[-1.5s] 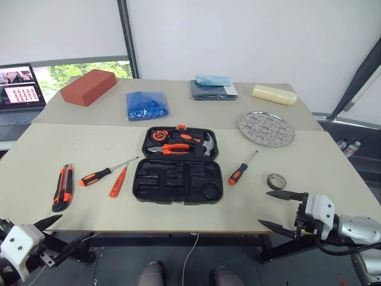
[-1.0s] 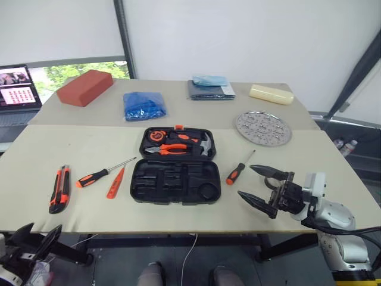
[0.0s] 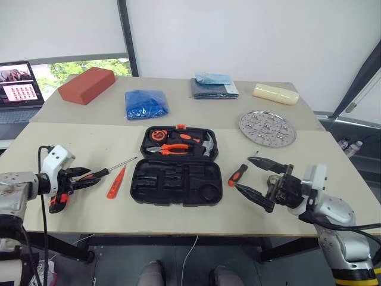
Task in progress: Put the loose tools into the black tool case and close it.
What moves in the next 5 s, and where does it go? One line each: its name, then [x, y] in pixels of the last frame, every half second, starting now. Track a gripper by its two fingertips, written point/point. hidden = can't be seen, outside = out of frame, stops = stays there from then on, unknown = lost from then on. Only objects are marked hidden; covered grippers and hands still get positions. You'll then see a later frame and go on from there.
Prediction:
black and orange flathead screwdriver: [105, 172] [135, 167] [165, 162] [174, 163] stops
black and orange Phillips screwdriver: [242, 170] [243, 170] [244, 170] [245, 170] [245, 170] [245, 170] [244, 170] [243, 170] [243, 170] [242, 170] [243, 160]
orange and black utility knife: [61, 189] [63, 188] [65, 186] [67, 184] [68, 184] [68, 184] [67, 185] [68, 185] [67, 185] [64, 187] [64, 187]
left gripper: [91, 170]/[101, 179] [122, 165]/[127, 172] [153, 160]/[154, 165] [162, 160]/[162, 166] [170, 139]/[169, 155] [179, 162]/[178, 165] [180, 163]/[180, 166] [128, 178]/[139, 203] [129, 181]/[141, 210] [136, 179]/[149, 207] [142, 179]/[153, 209]
right gripper: [247, 158]/[233, 184] [253, 158]/[239, 183] [260, 158]/[245, 182] [262, 161]/[247, 184] [263, 162]/[248, 185] [263, 160]/[248, 182] [264, 162]/[246, 183] [298, 201]/[275, 209] [273, 170]/[249, 173] [244, 163]/[229, 173] [248, 169]/[239, 172]

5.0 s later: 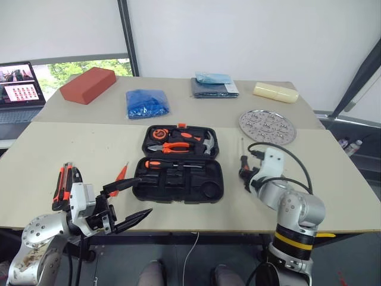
black and orange Phillips screwdriver: [243, 160] [225, 163] [206, 167] [190, 170] [186, 172] [187, 172] [185, 173] [187, 173] stops
left gripper: [142, 179]/[153, 209] [134, 181]/[147, 208] [126, 183]/[142, 207] [120, 183]/[138, 206] [117, 183]/[135, 204] [114, 182]/[133, 202] [108, 186]/[129, 204] [15, 240]/[48, 236] [15, 210]/[46, 203] [92, 180]/[113, 184] [111, 183]/[118, 185]
right gripper: [248, 169]/[239, 172] [233, 168]/[227, 173] [217, 167]/[214, 173] [205, 166]/[204, 173] [198, 144]/[199, 156] [182, 167]/[183, 170] [179, 170]/[179, 173] [223, 167]/[221, 185] [231, 164]/[229, 194] [226, 156]/[224, 187] [227, 155]/[224, 187]

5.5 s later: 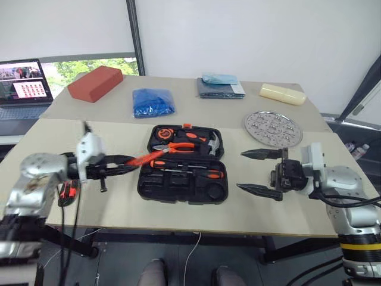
orange voltage tester pen: [147, 158] [163, 175] [162, 174] [160, 175] [163, 176] stops
orange and black utility knife: [70, 183] [65, 185] [65, 186] [64, 187] [66, 185] [69, 184] [69, 184] [67, 185] [87, 177] [107, 171] [126, 165]
left gripper: [136, 159]/[138, 166] [152, 173]/[153, 180] [152, 170]/[154, 178] [152, 171]/[153, 179] [157, 172]/[157, 178] [162, 173]/[161, 177] [119, 194]/[127, 196] [9, 244]/[41, 240] [40, 222]/[64, 222] [82, 191]/[98, 197] [125, 160]/[132, 173]
right gripper: [240, 154]/[236, 185] [239, 159]/[235, 190] [239, 163]/[236, 193] [239, 164]/[235, 194] [237, 166]/[233, 195] [236, 168]/[232, 196] [234, 169]/[230, 196] [236, 172]/[232, 201] [236, 171]/[233, 201] [238, 169]/[235, 199] [239, 167]/[238, 197]

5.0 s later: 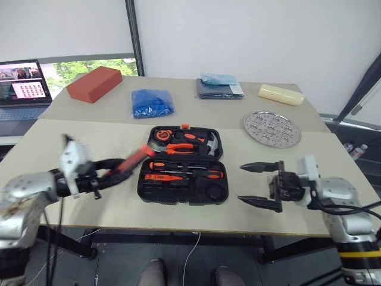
orange and black utility knife: [126, 165] [166, 190] [172, 188] [172, 191] stops
roll of black electrical tape: [281, 182] [279, 182] [281, 183] [279, 182] [280, 183] [280, 184] [280, 183] [276, 181] [278, 181] [267, 182] [218, 188]
left gripper: [125, 160]/[132, 173] [162, 185]/[161, 198] [167, 183]/[166, 196] [174, 150]/[176, 173] [180, 172]/[180, 182] [184, 181]/[184, 187] [168, 170]/[171, 191] [155, 183]/[158, 212] [156, 185]/[160, 217] stops
right gripper: [239, 167]/[238, 197] [248, 175]/[245, 205] [249, 175]/[245, 205] [250, 173]/[245, 200] [250, 175]/[244, 202] [256, 176]/[248, 201] [287, 177]/[272, 198] [303, 180]/[288, 199] [285, 178]/[277, 192] [265, 179]/[262, 188] [216, 189]/[211, 197]

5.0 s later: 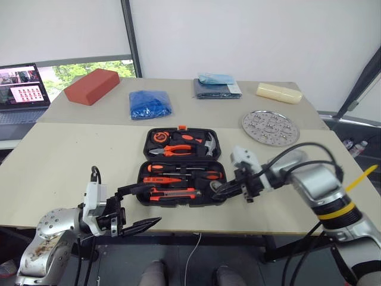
black and orange flathead screwdriver: [174, 168] [173, 168] [173, 168] [173, 170] [176, 174] [179, 177] [178, 177] [178, 175] [176, 171] hidden hidden
black and orange Phillips screwdriver: [193, 175] [192, 175] [192, 175] [193, 176] [197, 181] [198, 186] [198, 186] [197, 184] [195, 178] hidden hidden
orange voltage tester pen: [164, 180] [163, 180] [163, 181] [163, 182] [166, 187] [166, 190] [166, 190] [166, 187] [165, 184] hidden hidden
orange and black utility knife: [172, 194] [171, 194] [171, 194] [173, 196] [174, 202] [174, 206] [174, 206] [173, 202] [174, 198] hidden hidden
roll of black electrical tape: [218, 188] [215, 189] [215, 192] [217, 194] [219, 201] [220, 207] [220, 207] [218, 203] [218, 197] hidden hidden
black plastic tool case: [182, 169] [181, 169] [182, 169] [183, 170] [185, 174] [187, 178] [186, 178] [186, 175] [185, 162] [191, 185] [191, 191]
left gripper: [155, 186]/[162, 218] [154, 184]/[160, 215] [150, 180]/[154, 204] [148, 169]/[149, 181] [148, 165]/[147, 169] [144, 164]/[147, 169] [152, 151]/[152, 155] [157, 151]/[157, 155] [145, 144]/[148, 146] [109, 166]/[125, 176] [132, 153]/[136, 157]
right gripper: [216, 189]/[211, 197] [212, 188]/[211, 200] [212, 183]/[213, 199] [215, 170]/[216, 178] [221, 166]/[221, 170] [227, 166]/[226, 170] [225, 154]/[226, 159] [221, 153]/[222, 157] [225, 145]/[224, 148] [245, 167]/[240, 180] [246, 210]/[244, 215]

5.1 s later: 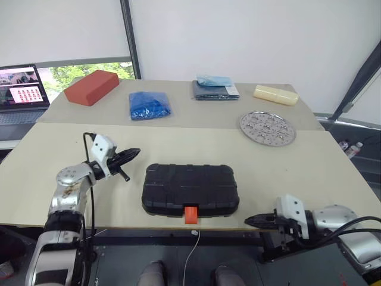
black plastic tool case: [190, 191] [188, 179] [187, 173] [185, 174] [184, 175] [182, 175] [182, 176] [181, 176] [179, 175] [174, 174] [173, 174]
left gripper: [139, 148]/[141, 151] [148, 161]/[148, 165] [155, 158]/[156, 161] [191, 164]/[191, 166] [190, 165]/[190, 168] [189, 167]/[189, 169] [189, 169]/[189, 171] [190, 172]/[190, 174] [188, 171]/[188, 173] stops
right gripper: [245, 220]/[245, 223] [222, 194]/[223, 197] [222, 185]/[222, 188] [215, 193]/[215, 195] [205, 193]/[205, 196] [201, 192]/[201, 195] [203, 190]/[203, 193] [205, 188]/[205, 191] [200, 188]/[200, 191] [195, 184]/[195, 187] [194, 186]/[194, 189]

